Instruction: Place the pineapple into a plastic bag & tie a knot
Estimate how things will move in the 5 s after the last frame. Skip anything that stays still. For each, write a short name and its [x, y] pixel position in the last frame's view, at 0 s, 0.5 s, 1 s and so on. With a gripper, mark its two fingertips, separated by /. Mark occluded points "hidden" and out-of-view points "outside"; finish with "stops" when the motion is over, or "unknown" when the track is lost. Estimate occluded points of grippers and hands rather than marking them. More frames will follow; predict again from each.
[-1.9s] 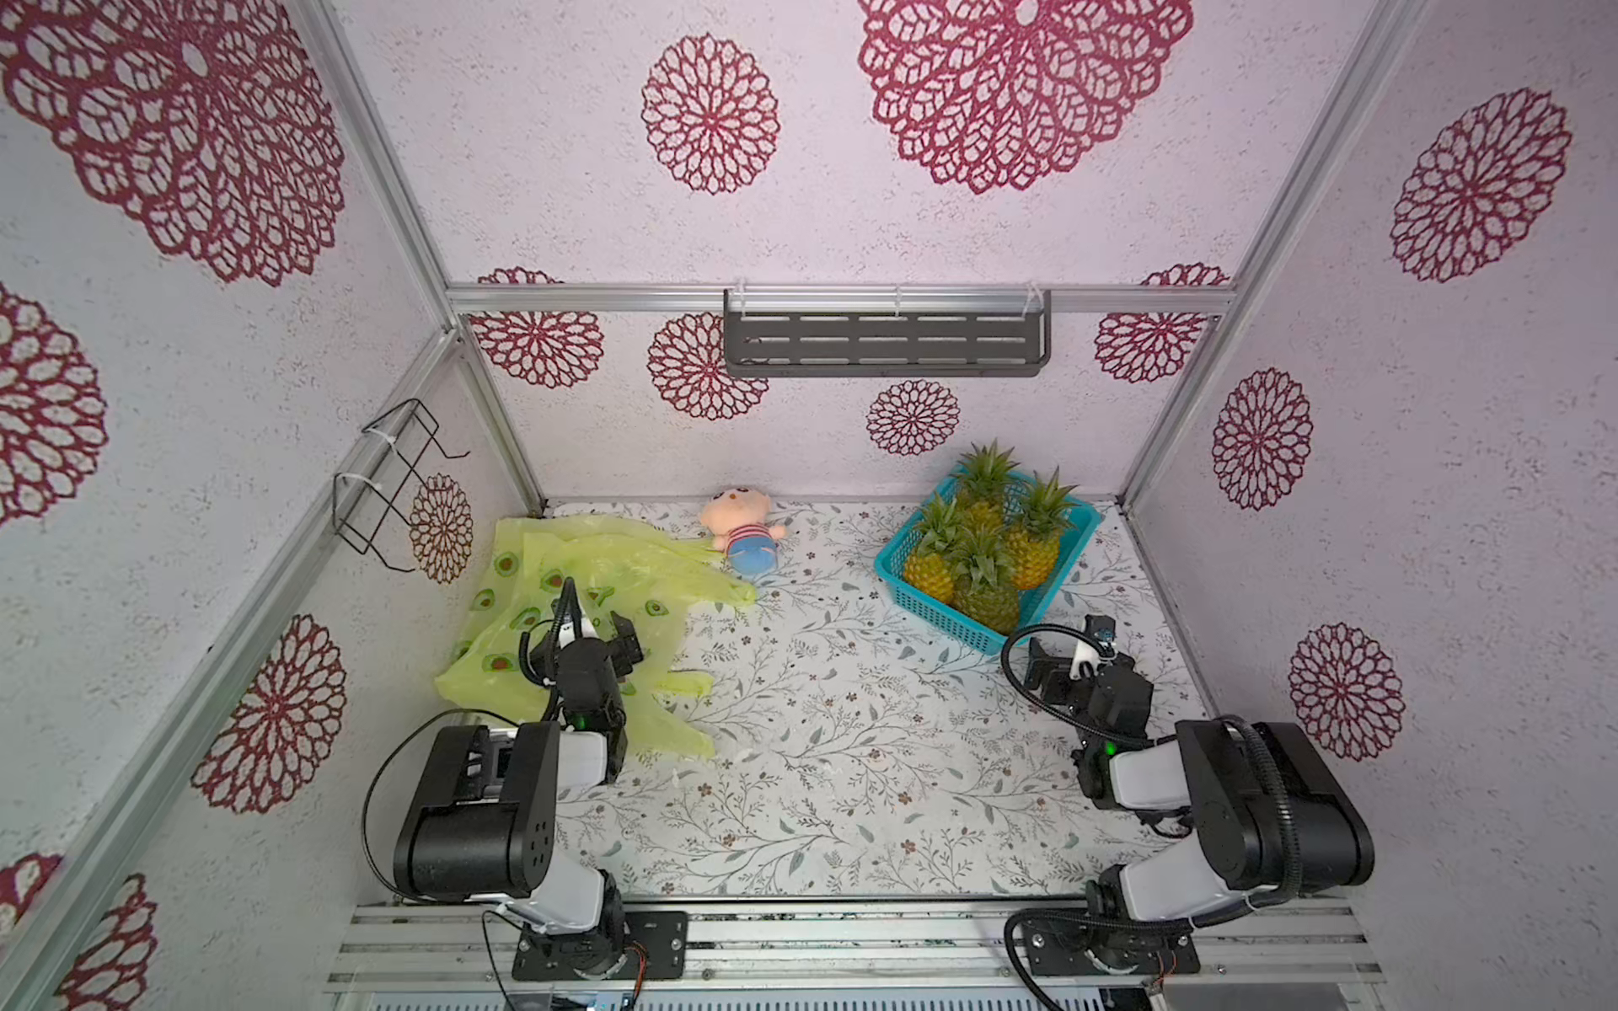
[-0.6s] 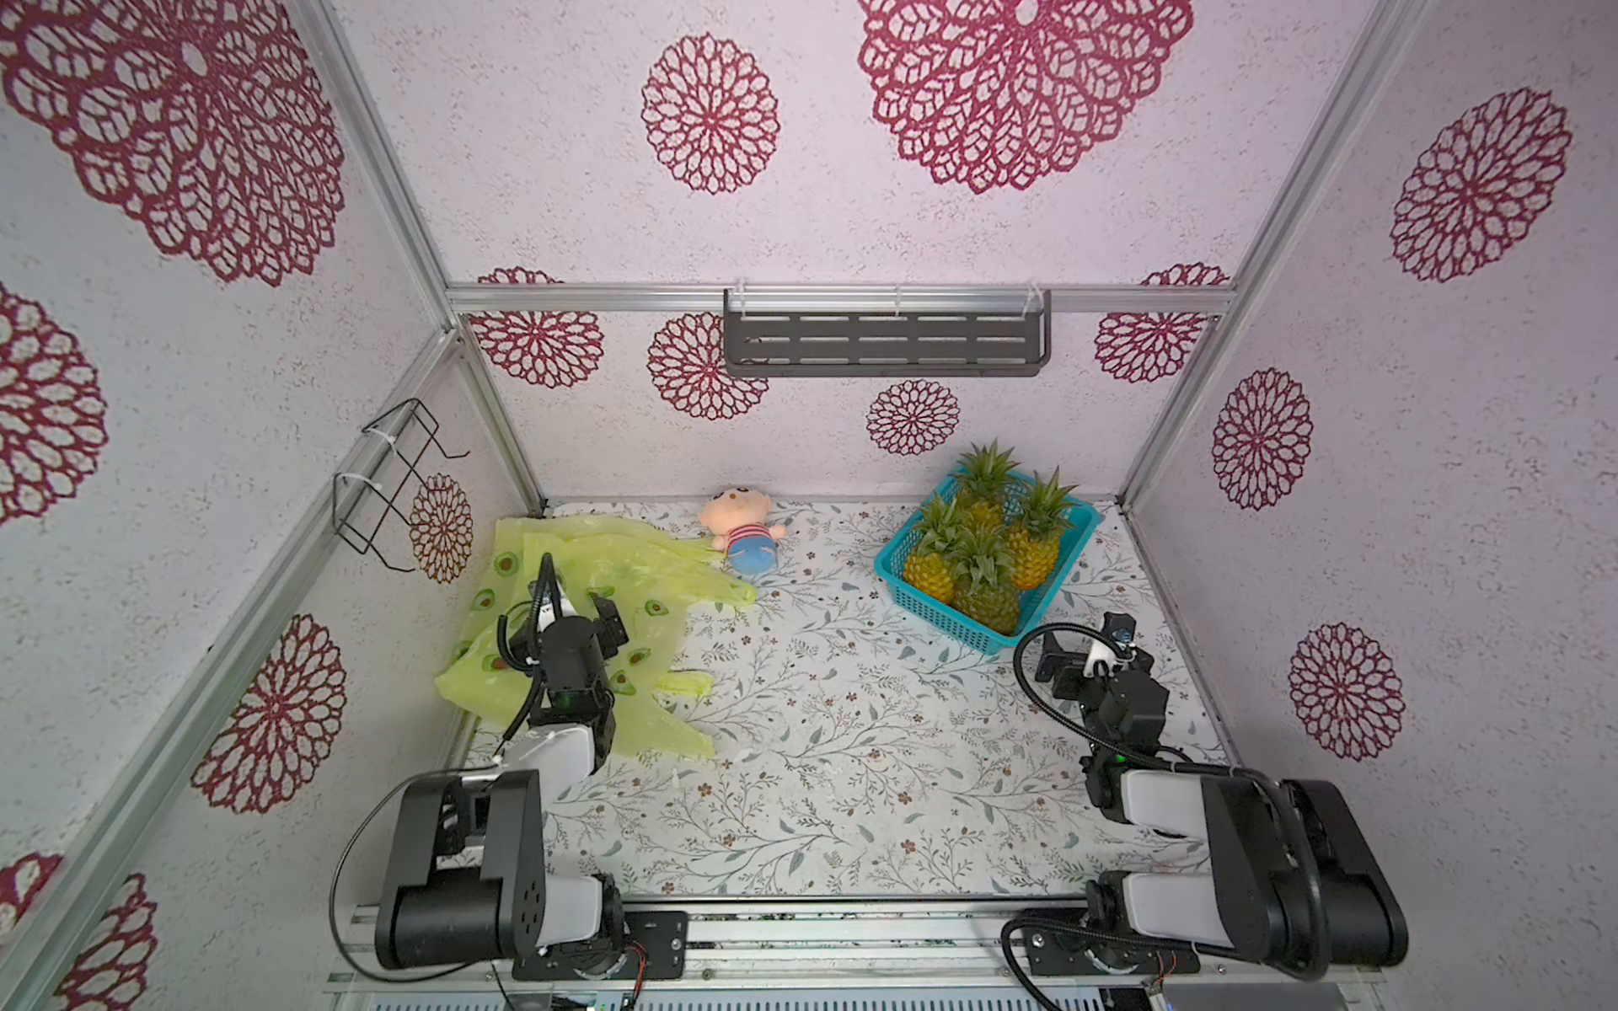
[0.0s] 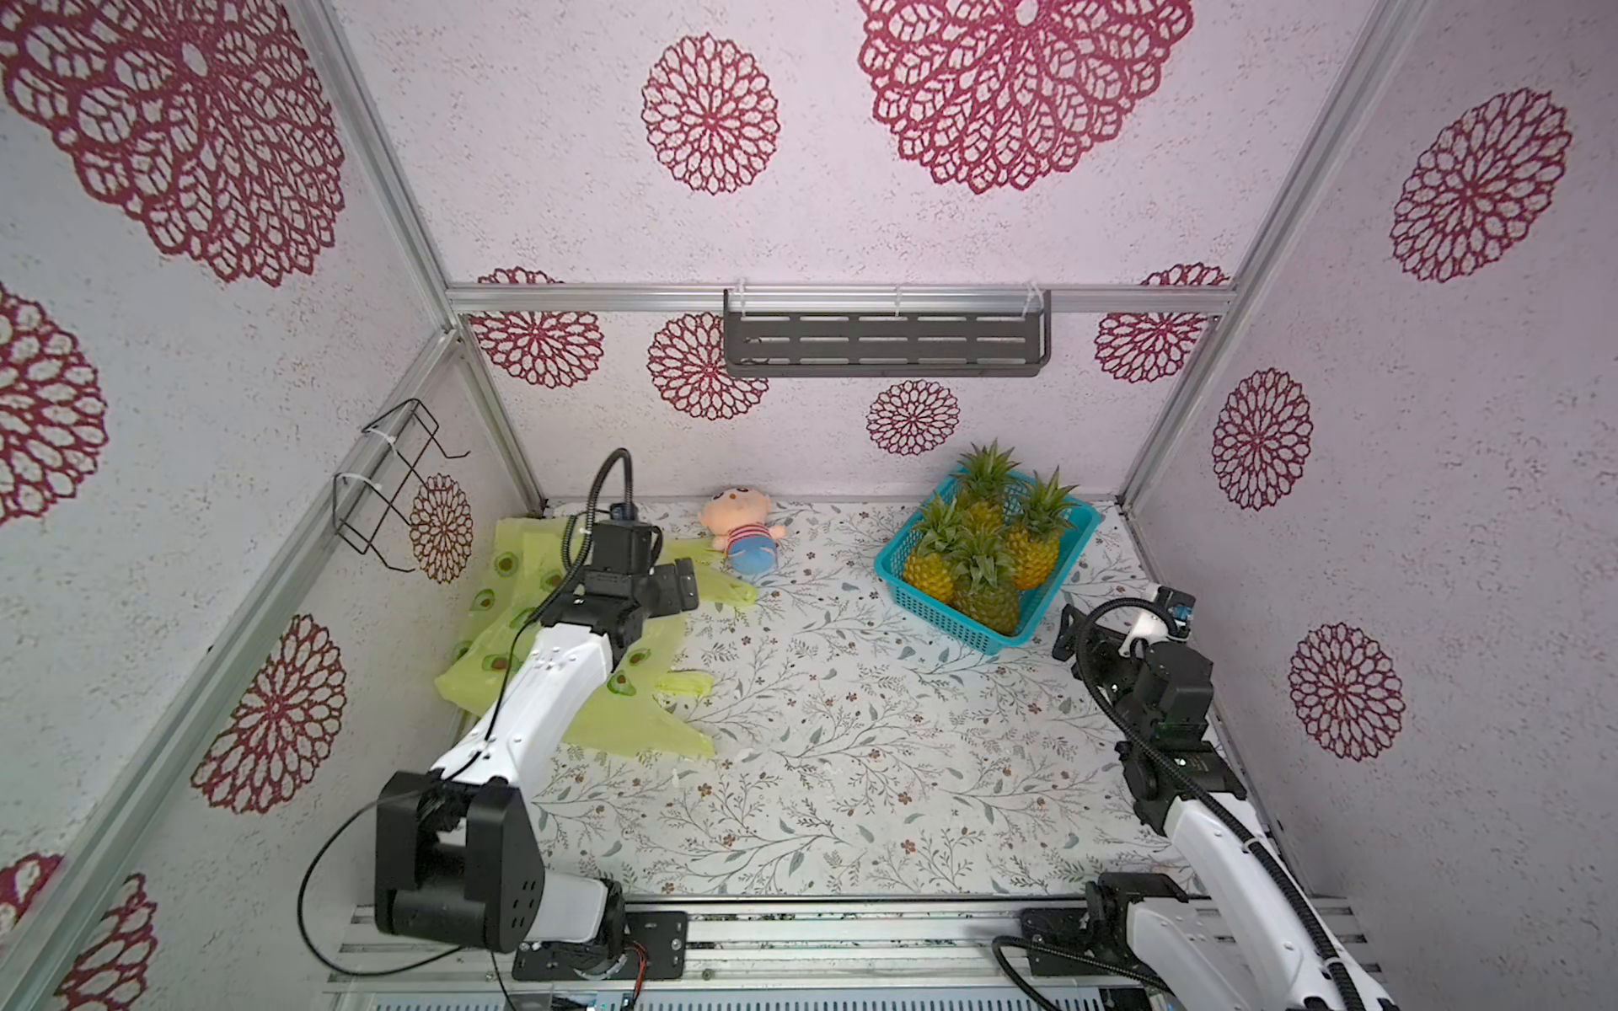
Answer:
yellow-green avocado-print plastic bag: [582, 632] [582, 632] [582, 632] [578, 635] [596, 645] [646, 663] [684, 666] [700, 663] [755, 614] [787, 600] [801, 598]
robot's left gripper: [620, 586]/[685, 576] [681, 597]/[738, 600] [715, 589]/[766, 601] [740, 596]/[747, 598] [733, 560]/[734, 560] [762, 543]/[763, 543] [783, 523]/[785, 523] [800, 526]/[802, 526] [709, 570]/[770, 566] [775, 617]/[829, 638] [795, 625]/[833, 644]
robot's right gripper: [1063, 610]/[1124, 631] [939, 622]/[997, 624] [892, 637]/[945, 635] [886, 640]/[940, 637] [868, 634]/[917, 630] [792, 623]/[832, 614] [764, 600]/[797, 594] [761, 592]/[781, 590] [814, 569]/[815, 569] [831, 564]/[832, 565] [841, 561]/[842, 562]

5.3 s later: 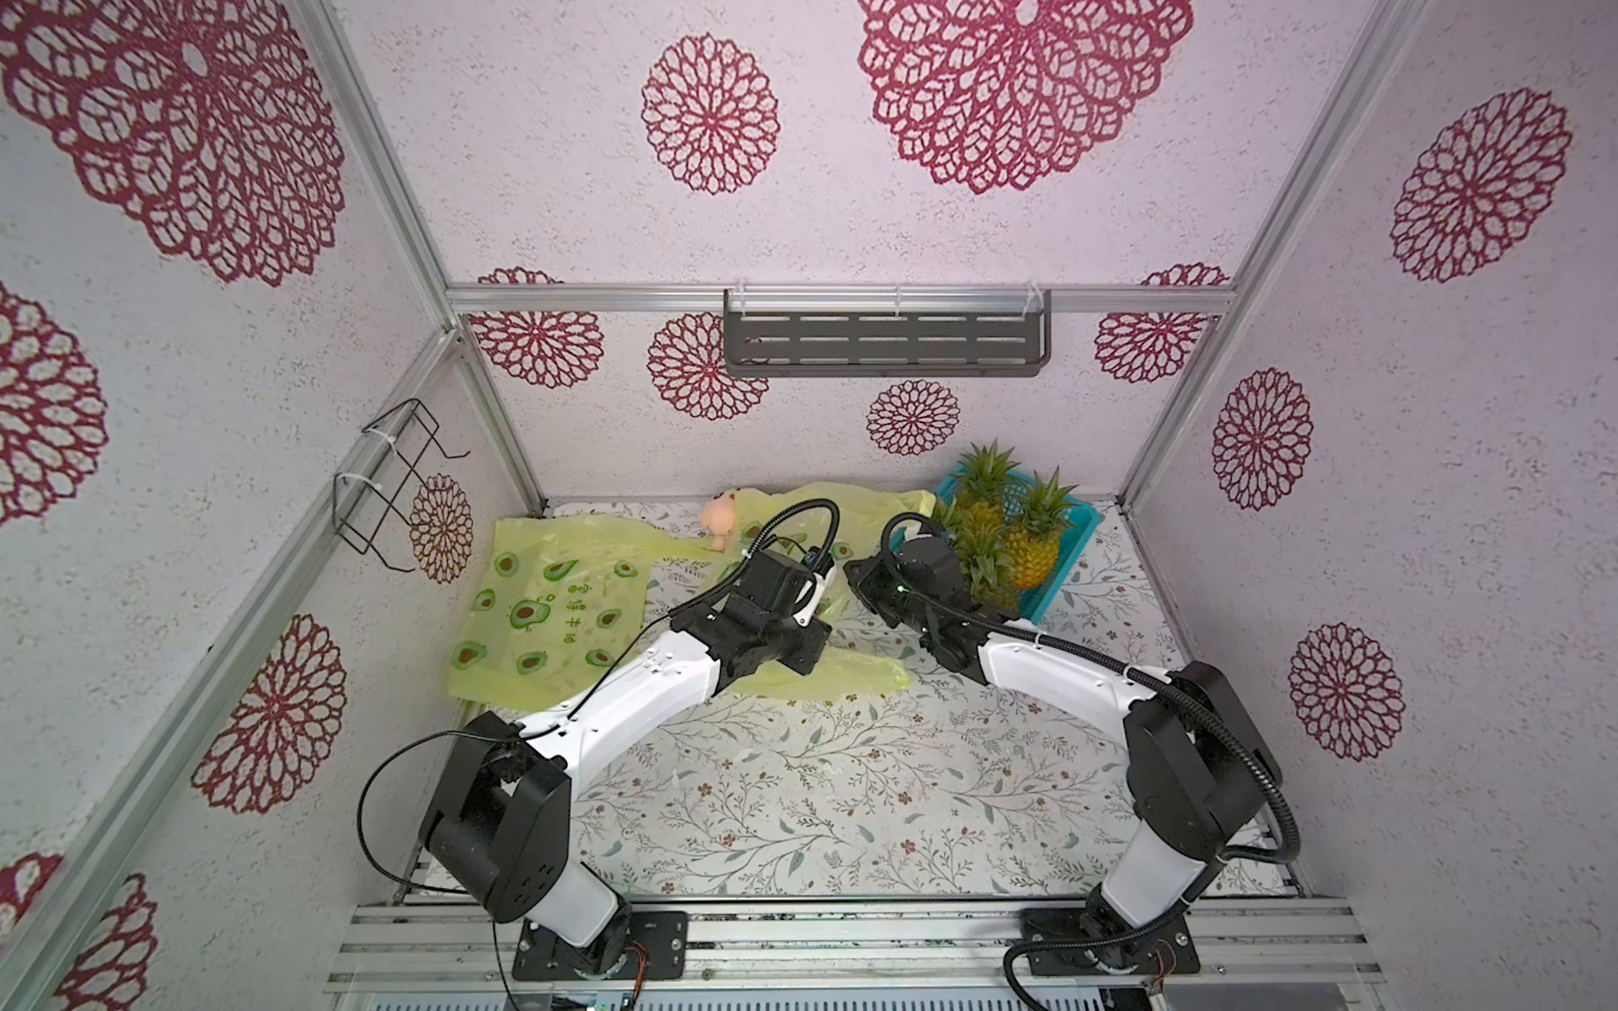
yellow-green avocado-print plastic bag: [804, 591] [795, 602] [790, 606] [782, 620] [770, 636] [769, 642] stops
robot's left gripper: [815, 632]/[816, 632] [794, 631]/[795, 632] [791, 640]/[792, 641] [787, 658]/[788, 659] [768, 625]/[814, 647] [780, 619]/[826, 635] [785, 609]/[833, 625] [790, 635]/[792, 635] [765, 624]/[767, 625] [778, 616]/[779, 616] [781, 618]/[782, 618]
robot's right gripper: [847, 565]/[850, 569] [866, 590]/[892, 607] [893, 565]/[925, 580] [925, 575]/[931, 578] [896, 544]/[898, 545] [888, 538]/[890, 539] [889, 547]/[890, 548] [895, 551]/[897, 551] [965, 521]/[1021, 537] [975, 545]/[1035, 550] [990, 545]/[995, 544]

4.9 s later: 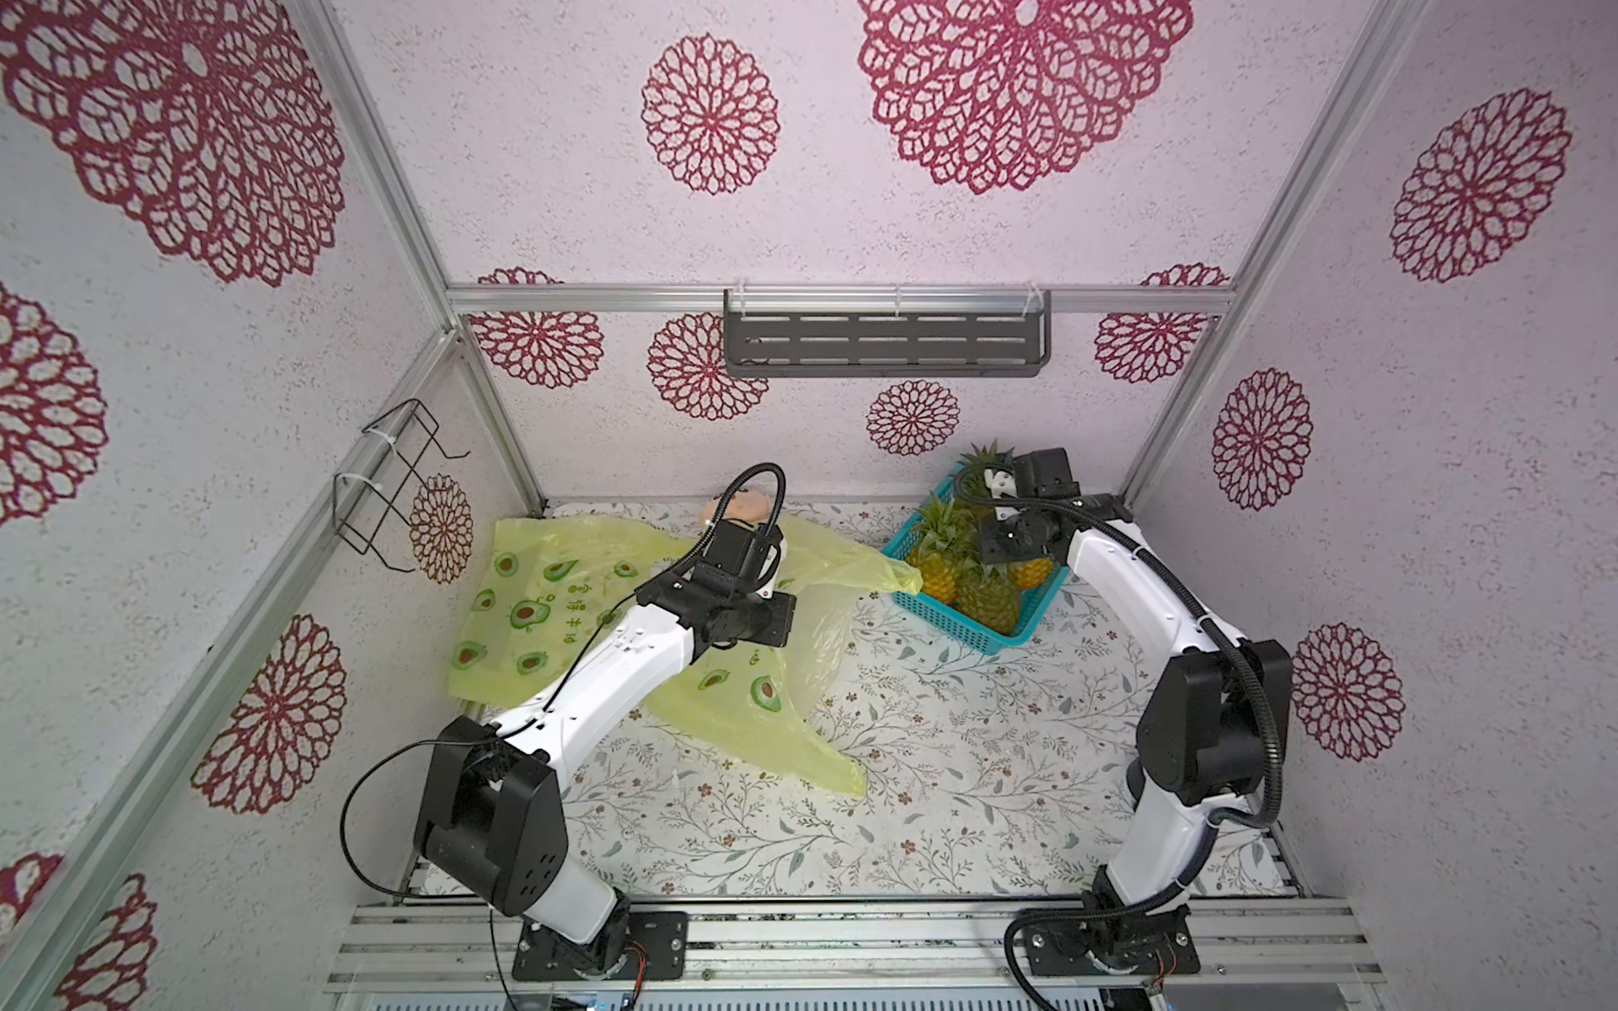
yellow-green avocado-print plastic bag: [761, 650] [766, 645] [781, 637] [772, 651] [762, 664] [748, 679] [737, 687] stops
greenish pineapple: [988, 586] [1006, 576] [933, 609] [898, 608] [863, 607] [839, 616] [826, 615] stops
yellow pineapple: [938, 556] [938, 556] [938, 556] [938, 556] [938, 556] [938, 556] [938, 556] [936, 556] [933, 555] [926, 567] [908, 602]
robot's left gripper: [781, 618]/[782, 618] [785, 608]/[787, 608] [797, 586]/[799, 586] [797, 593]/[798, 593] [797, 593]/[798, 594] [801, 623]/[802, 623] [791, 628]/[792, 628] stops
robot's right gripper: [982, 544]/[991, 543] [1030, 540]/[1036, 540] [976, 585]/[981, 583] [901, 570]/[905, 567] [891, 599]/[896, 595] [859, 612]/[864, 608] [830, 585]/[856, 569] [904, 541]/[955, 539] [929, 509]/[985, 513] [948, 513]/[953, 513] [991, 508]/[998, 508]

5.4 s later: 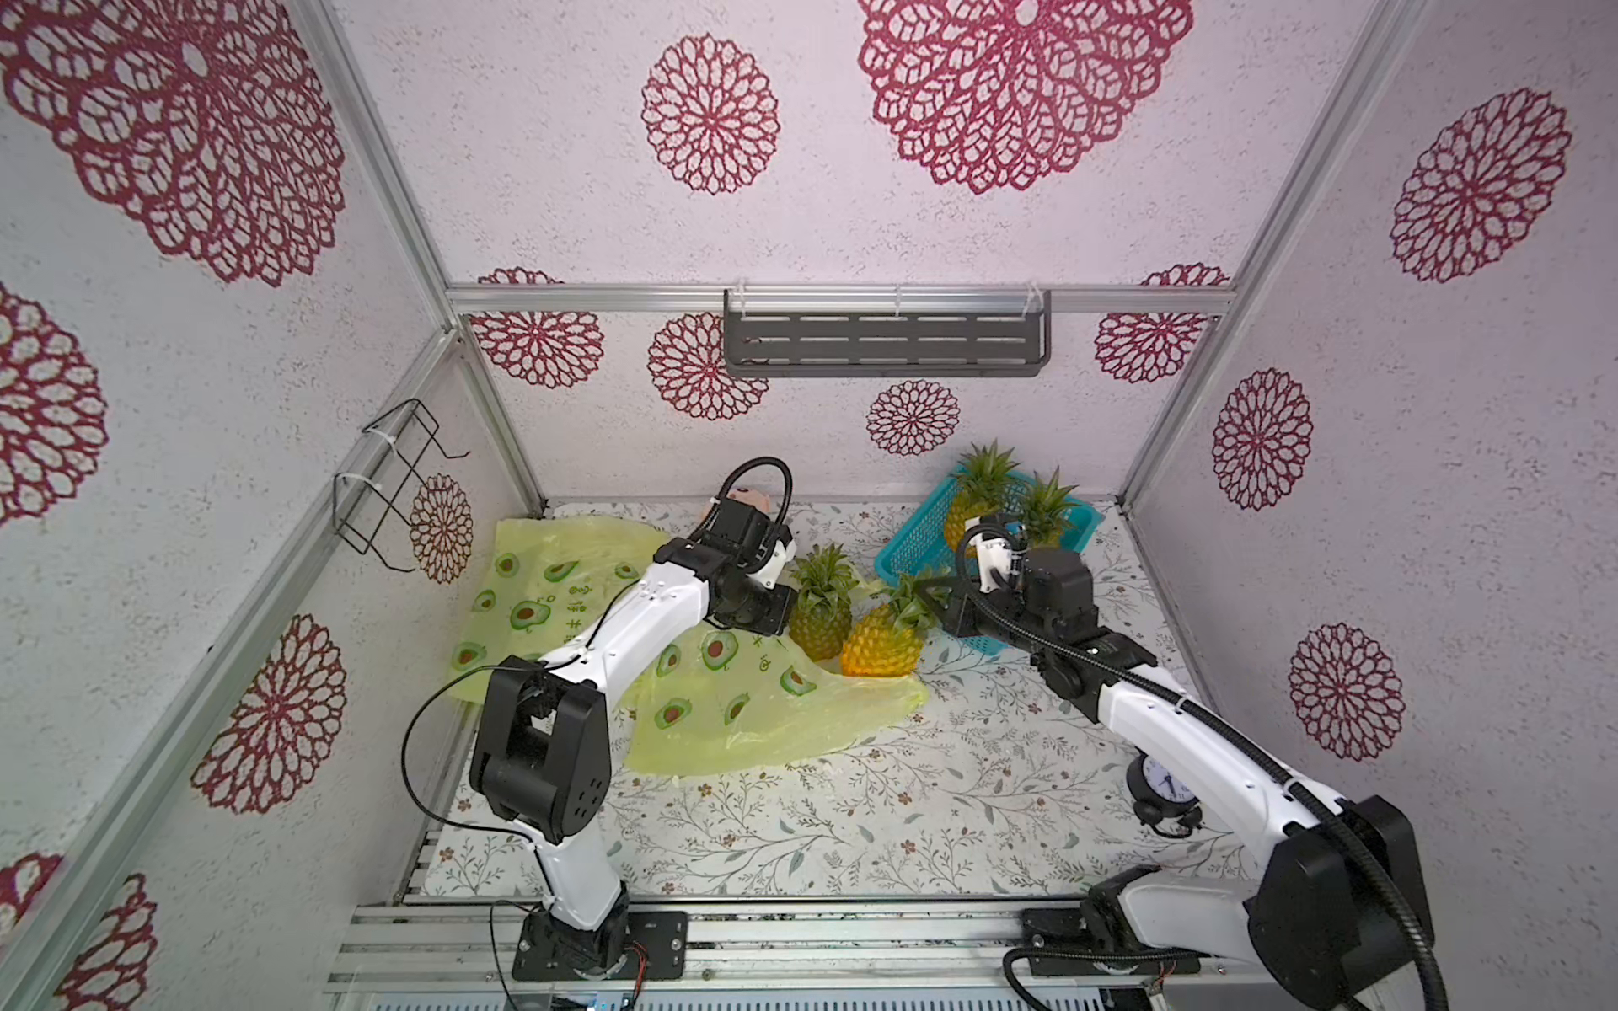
yellow-green avocado-print plastic bag: [736, 690] [733, 685] [731, 680] [729, 681] [733, 687] [733, 687] [733, 687] [733, 687] [740, 684] [765, 671] [794, 658]
greenish pineapple: [819, 607] [819, 604] [819, 607] [822, 607] [822, 607] hidden hidden hidden [822, 607] [834, 618] [845, 629]
yellow pineapple: [892, 632] [822, 634] [769, 662] [751, 673] [751, 677] [751, 677] [751, 677] [750, 678] [753, 680] [771, 681] [789, 683]
robot's left gripper: [784, 622]/[785, 622] [776, 619]/[777, 619] [766, 614]/[767, 614] [697, 590]/[743, 588] [779, 593]/[841, 624] [835, 635]/[878, 667] [852, 653]/[873, 670] [841, 674]/[842, 675] [829, 673]/[830, 674] [826, 670]/[827, 670] [778, 632]/[779, 633]
robot's right gripper: [917, 587]/[922, 587] [843, 605]/[847, 604] [787, 630]/[793, 626] [767, 634]/[798, 610] [899, 563]/[939, 559] [932, 569]/[969, 578] [897, 571]/[927, 571] [882, 579]/[898, 575] [860, 589]/[876, 575] [860, 582]/[861, 581] [896, 534]/[898, 533]

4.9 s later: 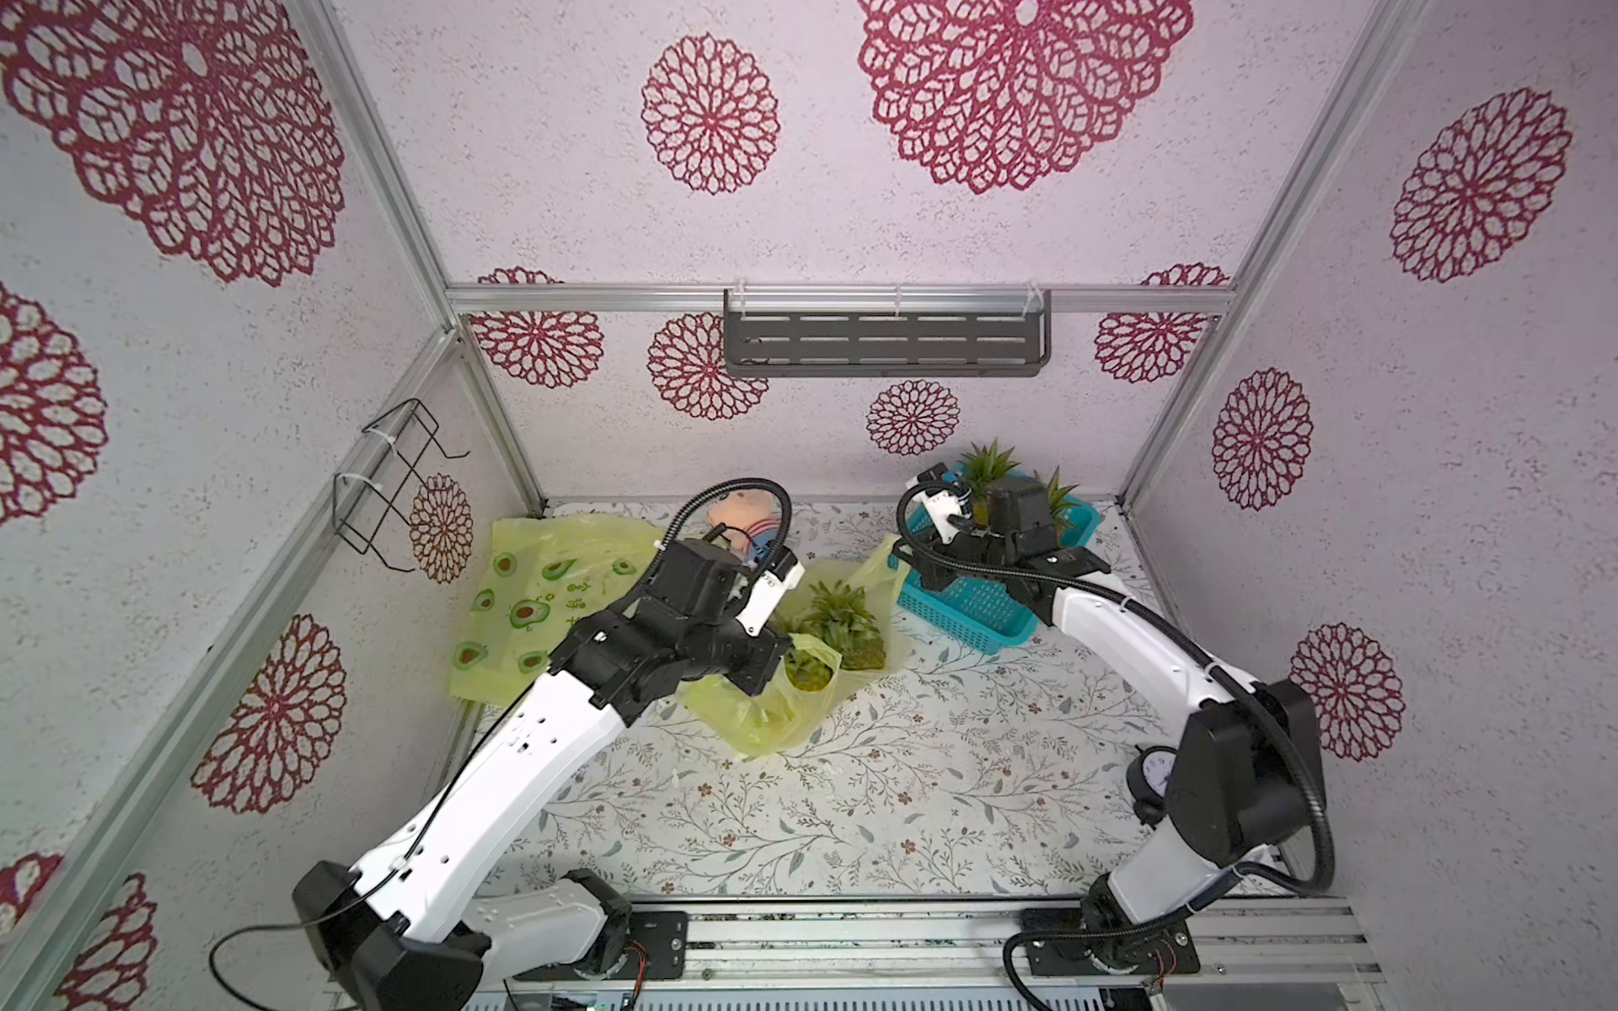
yellow-green avocado-print plastic bag: [786, 660] [822, 623] [818, 583] [830, 617] [826, 592] [824, 604] [820, 615] stops
greenish pineapple: [844, 627] [838, 612] [818, 575] [830, 610] [826, 590] [830, 606] [834, 615] stops
yellow pineapple: [786, 682] [790, 664] [774, 629] [784, 653] [776, 633] stops
robot's left gripper: [787, 642]/[788, 643] [731, 539]/[733, 539] [703, 479]/[705, 480] [700, 561]/[702, 561] [693, 448]/[694, 448] [704, 514]/[708, 515] [669, 533]/[731, 556] [733, 507]/[784, 537] [783, 514]/[832, 553] [806, 527]/[807, 528] [828, 536]/[829, 537]
robot's right gripper: [892, 547]/[892, 546] [935, 463]/[937, 463] [948, 455]/[949, 455] [966, 524]/[967, 523] [949, 469]/[950, 468] [935, 520]/[937, 519] [912, 528]/[914, 527] [887, 534]/[888, 534] [880, 537]/[881, 537] [862, 569]/[863, 569] [868, 567]/[895, 546]

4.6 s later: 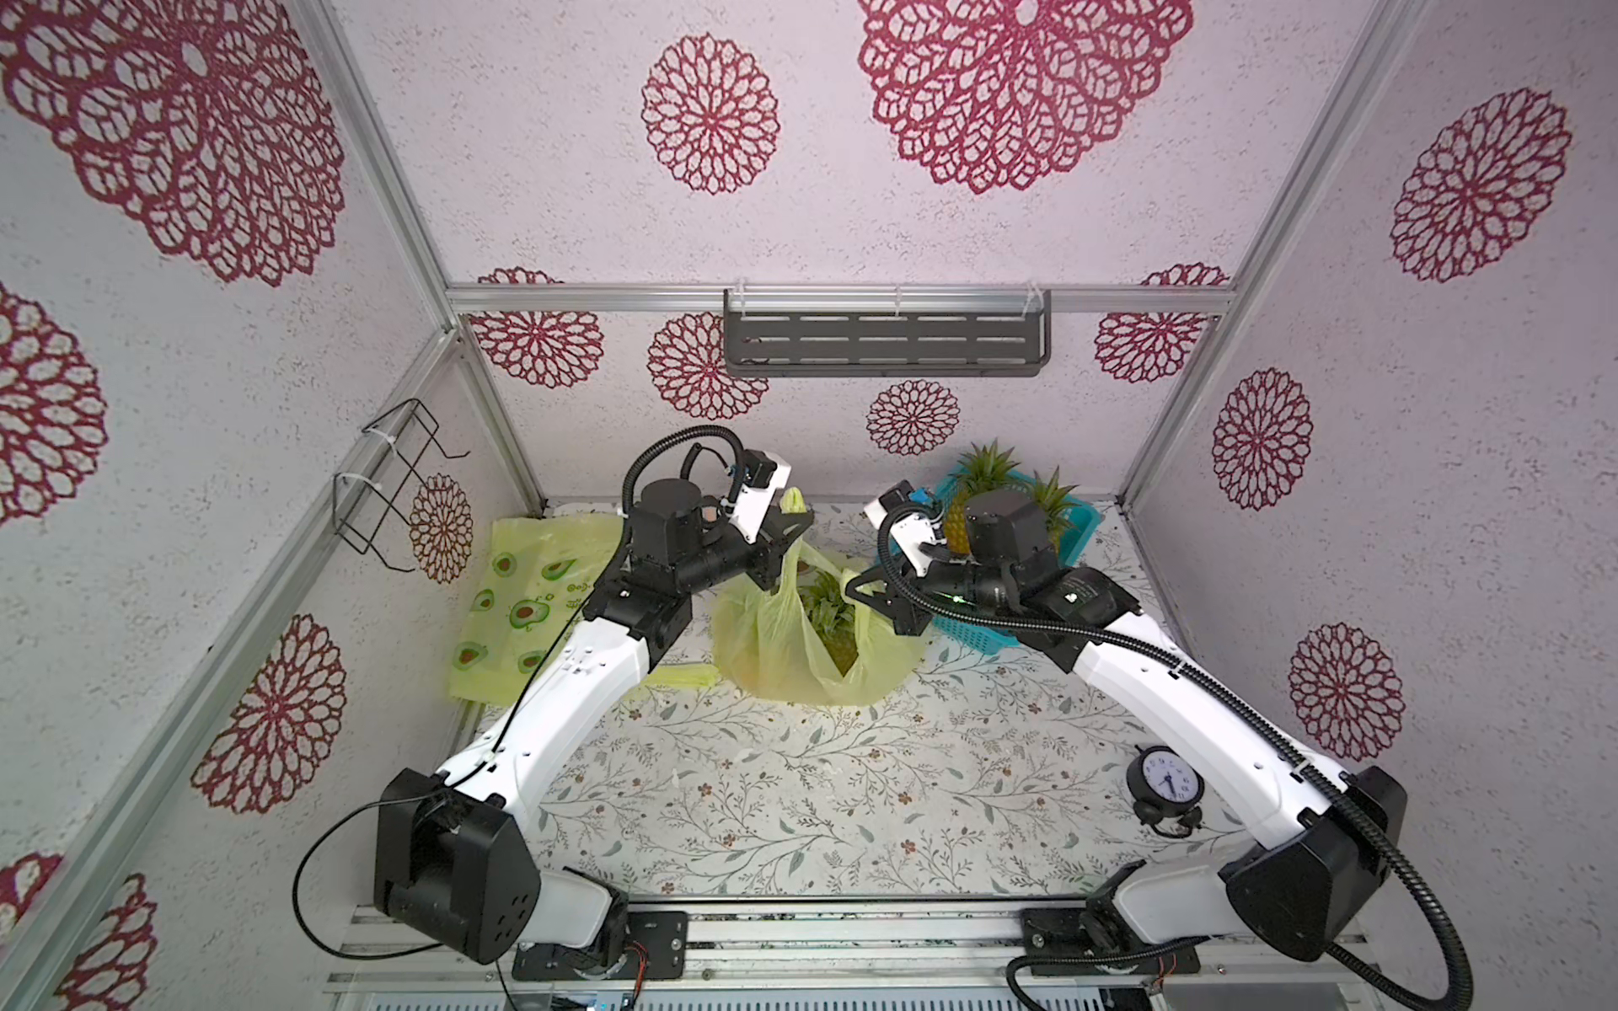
robot's left gripper: [810, 517]/[811, 518] [829, 539]/[830, 540] [836, 536]/[837, 537] [837, 538]/[838, 539] [793, 549]/[826, 582] [846, 558]/[884, 621] [883, 588]/[886, 594] [847, 559]/[849, 560] [840, 548]/[842, 549] [839, 543]/[840, 543] [824, 548]/[825, 548]
robot's right gripper: [845, 588]/[846, 587] [897, 542]/[927, 522] [854, 502]/[876, 490] [813, 514]/[824, 506] [835, 509]/[836, 509] [847, 495]/[848, 494] [848, 494]/[849, 494] [878, 505]/[879, 504] [874, 560]/[875, 560] [815, 598]/[816, 597] [832, 595]/[835, 593]

